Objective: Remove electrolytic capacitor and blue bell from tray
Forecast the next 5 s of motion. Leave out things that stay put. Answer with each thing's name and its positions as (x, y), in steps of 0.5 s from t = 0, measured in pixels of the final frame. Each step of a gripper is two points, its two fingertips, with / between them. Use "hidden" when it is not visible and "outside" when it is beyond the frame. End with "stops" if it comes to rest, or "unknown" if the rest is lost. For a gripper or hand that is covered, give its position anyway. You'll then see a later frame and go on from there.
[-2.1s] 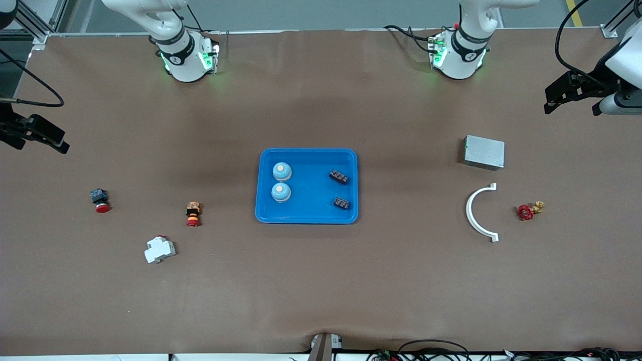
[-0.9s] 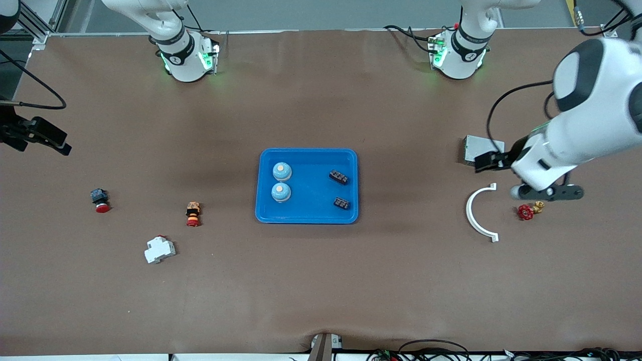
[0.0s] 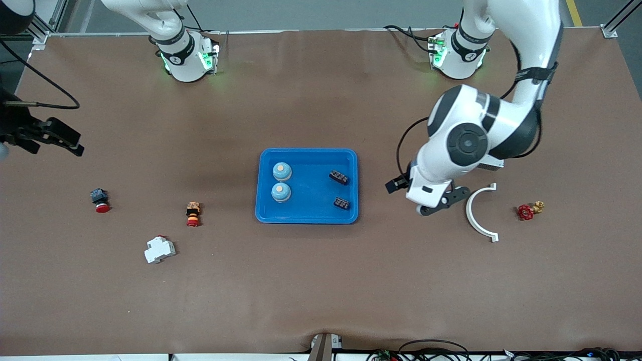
black electrolytic capacitor: (339, 176) (339, 176) hidden hidden hidden hidden hidden hidden hidden (442, 208) hidden
robot's left gripper: (393, 187)/(420, 174) (359, 185)/(380, 167) (336, 182)/(349, 165) (332, 183)/(343, 169) (332, 178)/(337, 171) (365, 181)/(369, 173) (420, 195)/(425, 187) (434, 201)/(439, 194) (437, 210)/(442, 202) (435, 221)/(448, 199) (384, 213)/(396, 190)
robot's right gripper: (42, 151)/(83, 153) (129, 155)/(166, 159) (183, 161)/(218, 165) (229, 174)/(261, 176) (247, 185)/(276, 185) (252, 192)/(279, 191) (262, 188)/(289, 188) (266, 190)/(292, 190) stops

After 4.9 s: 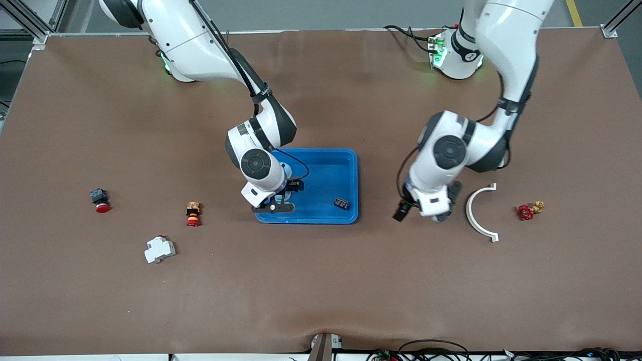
blue bell: (281, 193) (281, 193) (281, 193) (279, 192) (215, 198) (167, 205) (153, 199) (151, 194) (156, 194) stops
black electrolytic capacitor: (342, 203) (342, 203) hidden hidden hidden hidden hidden hidden (499, 214) stops
robot's left gripper: (398, 216)/(411, 193) (346, 210)/(357, 187) (334, 211)/(344, 191) (336, 209)/(341, 197) (339, 212)/(342, 204) (381, 209)/(387, 200) (453, 212)/(460, 204) (491, 212)/(498, 206) (495, 215)/(504, 208) (503, 221)/(526, 206) (535, 212)/(567, 198)
robot's right gripper: (271, 190)/(296, 189) (270, 190)/(295, 189) (275, 191)/(292, 190) (269, 189)/(287, 188) (207, 198)/(226, 191) (154, 210)/(171, 199) (145, 201)/(161, 190) (142, 199)/(158, 188) (147, 196)/(163, 186) stops

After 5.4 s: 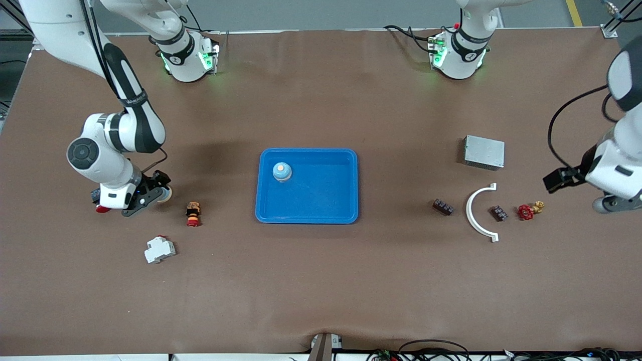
robot's left gripper: (551, 190)/(593, 183) (563, 158)/(609, 153) (561, 120)/(606, 116) (556, 114)/(601, 111) (560, 114)/(605, 110) (562, 110)/(607, 105) (562, 104)/(607, 99) (545, 102)/(590, 99) stops
robot's right gripper: (143, 204)/(166, 189) (147, 200)/(172, 186) (170, 192)/(196, 188) (217, 178)/(243, 179) (249, 169)/(275, 172) (261, 168)/(286, 170) (269, 170)/(294, 172) (269, 172)/(294, 174) (269, 170)/(294, 171) stops

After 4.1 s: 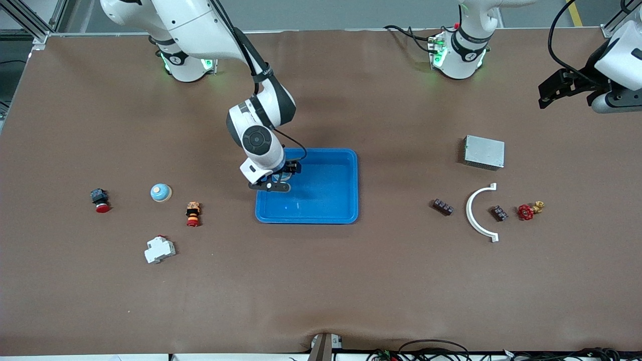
blue bell: (282, 171) hidden hidden hidden (178, 191) (136, 212) (128, 220) (134, 227) (135, 231) (129, 236) (128, 238)
robot's right gripper: (269, 170)/(293, 171) (273, 171)/(290, 172) (272, 165)/(290, 166) (224, 164)/(246, 163) (161, 194)/(183, 186) (120, 220)/(140, 207) (113, 229)/(130, 215) (126, 235)/(140, 220) (130, 238)/(142, 223) (119, 244)/(131, 228) (118, 247)/(133, 228)

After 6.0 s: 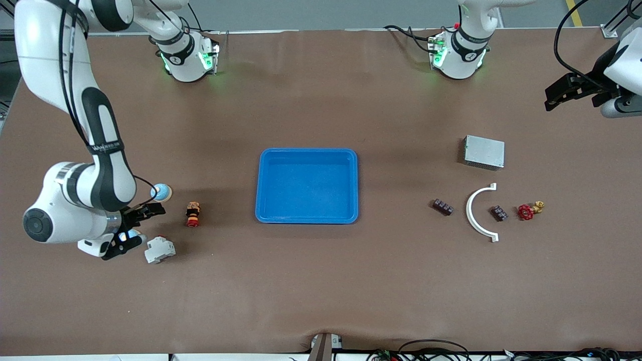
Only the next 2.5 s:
robot's right gripper: (140, 223)/(163, 211) (115, 208)/(143, 202) (83, 183)/(114, 183) (58, 152)/(94, 150) (42, 118)/(83, 115) (42, 129)/(83, 127)

